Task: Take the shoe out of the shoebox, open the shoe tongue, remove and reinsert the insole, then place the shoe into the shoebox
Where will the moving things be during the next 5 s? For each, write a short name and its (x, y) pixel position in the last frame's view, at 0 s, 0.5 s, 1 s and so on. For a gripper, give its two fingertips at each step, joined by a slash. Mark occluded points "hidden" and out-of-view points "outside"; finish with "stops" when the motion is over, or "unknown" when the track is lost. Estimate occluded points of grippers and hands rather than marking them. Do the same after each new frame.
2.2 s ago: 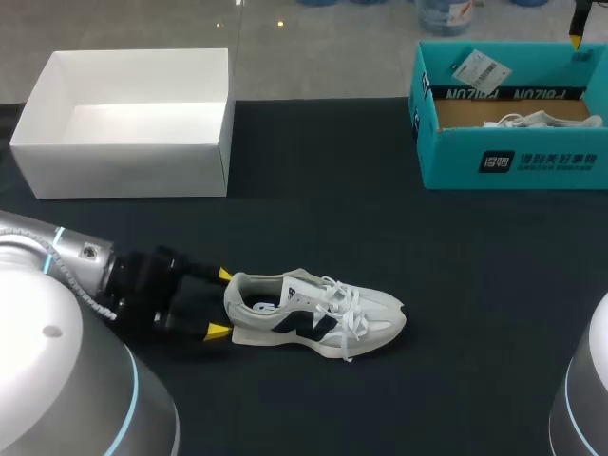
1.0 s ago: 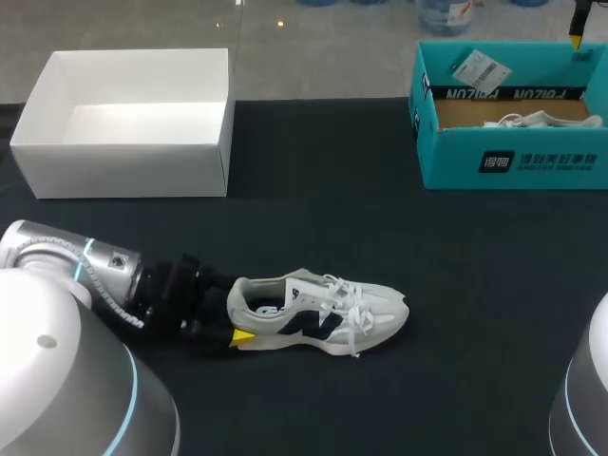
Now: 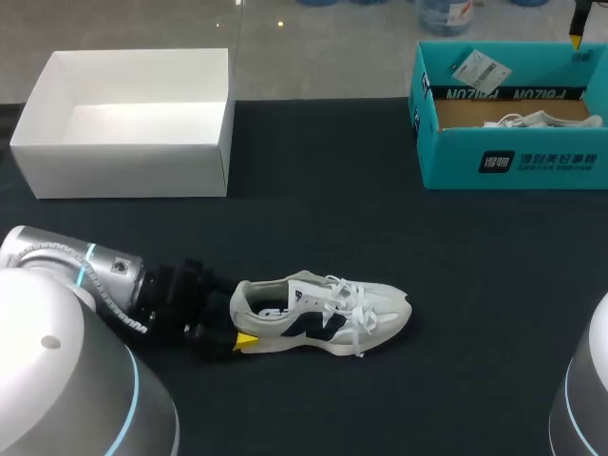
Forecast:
robot's right gripper: (579, 48)/outside (578, 49)/outside (533, 73)/(584, 79) (494, 94)/(546, 101) (447, 123)/(500, 131) (391, 155)/(442, 164) (350, 185)/(400, 199) (343, 191)/(392, 207) (339, 203)/(389, 217) (328, 237)/(380, 246) (303, 271)/(356, 273)

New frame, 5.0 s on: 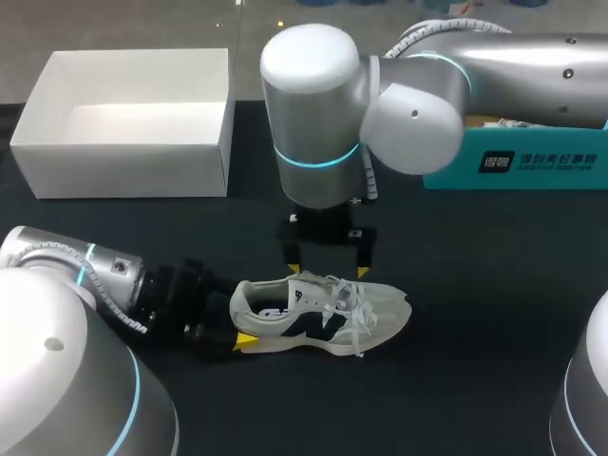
robot's right gripper: (303, 271)/(356, 273) (284, 289)/(337, 285) (283, 309)/(335, 298) (300, 304)/(332, 295) (313, 295)/(324, 292) (350, 292)/(352, 291) (377, 295)/(378, 295) (377, 311)/(392, 312) (342, 285)/(392, 284) (304, 251)/(359, 249) (273, 262)/(327, 253)

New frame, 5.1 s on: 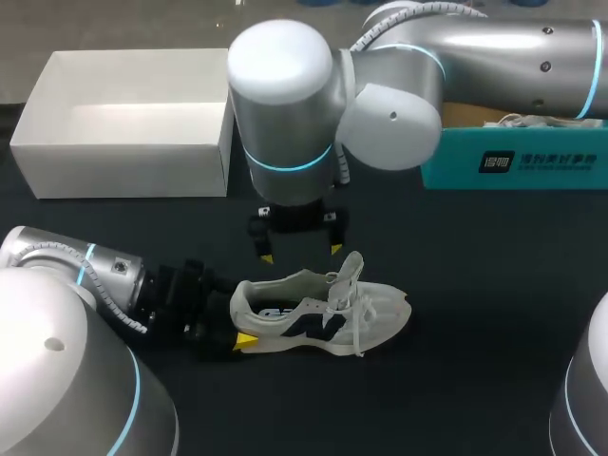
robot's right gripper: (274, 259)/(327, 251) (261, 250)/(309, 228) (292, 286)/(326, 250) (299, 286)/(323, 246) (289, 276)/(305, 233) (290, 276)/(304, 233) (279, 274)/(290, 239) (297, 264)/(297, 262) (295, 286)/(295, 286) (296, 294)/(296, 294) (301, 299)/(301, 299)

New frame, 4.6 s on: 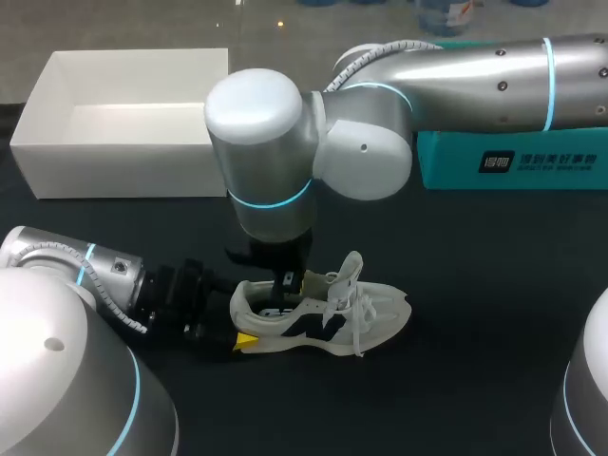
black insole: (321, 321) (321, 321) (321, 321) (321, 321) (321, 321) (321, 322) (321, 320) (321, 317) (318, 309) (308, 300) (298, 295)
robot's right gripper: (296, 293)/(296, 293) (304, 303)/(304, 303) (309, 307)/(309, 307) (302, 309)/(302, 305) (302, 325)/(304, 305) (305, 317)/(306, 313) (312, 318)/(312, 318) (310, 303)/(310, 302) (315, 291)/(315, 290) (304, 279)/(304, 278) (283, 269)/(283, 269)

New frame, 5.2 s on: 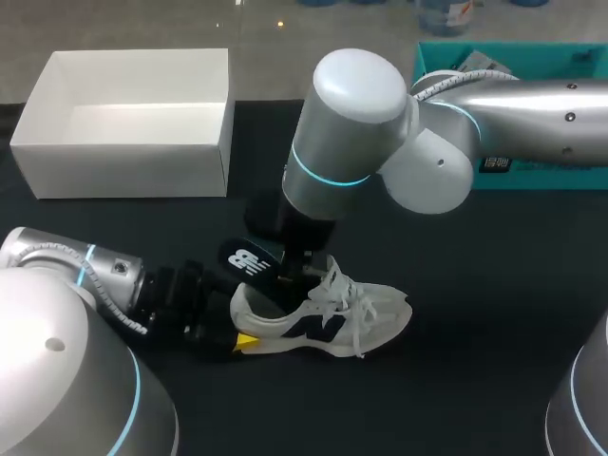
black insole: (295, 294) (295, 294) (292, 288) (288, 279) (284, 271) (283, 269) (281, 251) (298, 203) (340, 166) (376, 156) (392, 152)
robot's right gripper: (284, 276)/(286, 267) (284, 279)/(285, 268) (277, 272)/(277, 271) (272, 249)/(272, 248) (274, 247)/(275, 247) (275, 247)/(275, 246) (267, 232)/(267, 231) (293, 186)/(293, 185) (340, 150)/(340, 150) (381, 143)/(381, 142) (398, 142)/(398, 141)

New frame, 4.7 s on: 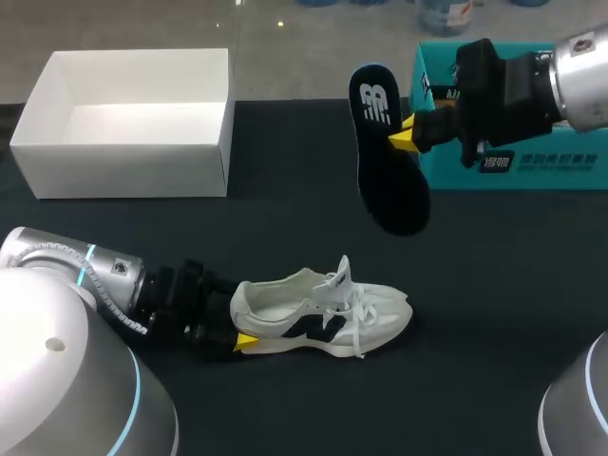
black insole: (389, 154) (394, 150) (399, 146) (402, 142) (406, 137) stops
robot's left gripper: (262, 305)/(257, 341) (262, 305)/(257, 341) (262, 305)/(257, 341) (262, 305)/(257, 341) (262, 305)/(257, 341) (261, 303)/(256, 344) (254, 301)/(250, 344) (251, 299)/(248, 342) (244, 287)/(244, 329) (244, 280)/(246, 319) (259, 274)/(257, 317)
robot's right gripper: (392, 140)/(392, 140) (403, 137)/(403, 137) (415, 129)/(415, 129) (415, 119)/(415, 119) stops

